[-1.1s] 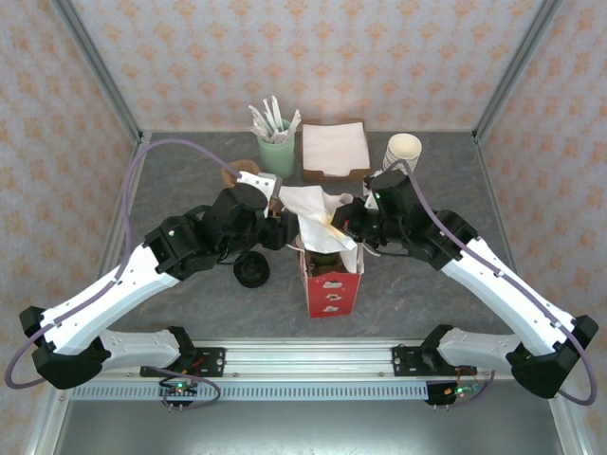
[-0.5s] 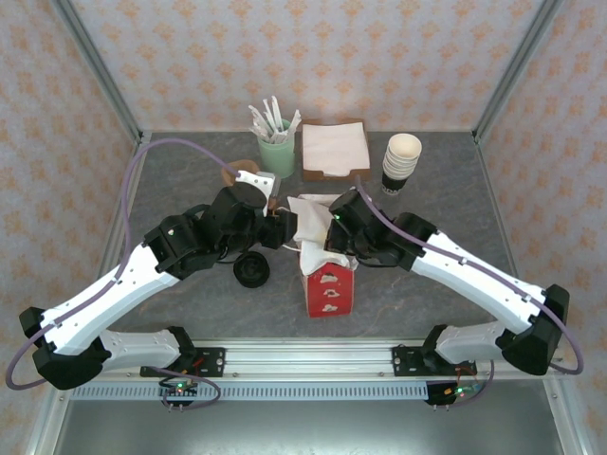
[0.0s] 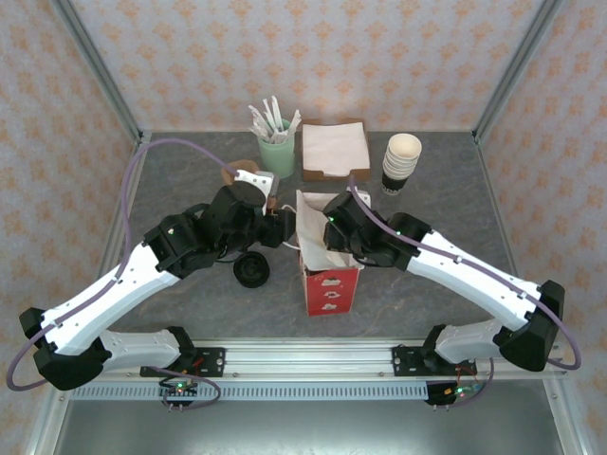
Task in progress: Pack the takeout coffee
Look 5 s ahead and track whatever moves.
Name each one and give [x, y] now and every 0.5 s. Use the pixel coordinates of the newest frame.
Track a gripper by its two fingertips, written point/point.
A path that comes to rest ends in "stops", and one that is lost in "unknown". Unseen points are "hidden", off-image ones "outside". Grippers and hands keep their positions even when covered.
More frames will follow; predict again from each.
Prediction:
robot's left gripper: [273, 213]/[292, 216] [271, 213]/[290, 217] [268, 212]/[287, 216] [267, 212]/[286, 216] [251, 199]/[279, 203] [189, 172]/[233, 173] [153, 212]/[193, 201] [149, 242]/[183, 228] [153, 227]/[187, 213] [165, 224]/[198, 214] [175, 215]/[208, 208]
robot's right gripper: [331, 232]/[339, 233] [324, 216]/[331, 217] [310, 240]/[315, 241] [313, 241]/[318, 242] [314, 194]/[323, 196] [383, 169]/[405, 174] [438, 204]/[472, 221] [431, 226]/[464, 241] [419, 206]/[453, 217] [414, 208]/[447, 216] [410, 206]/[443, 213]

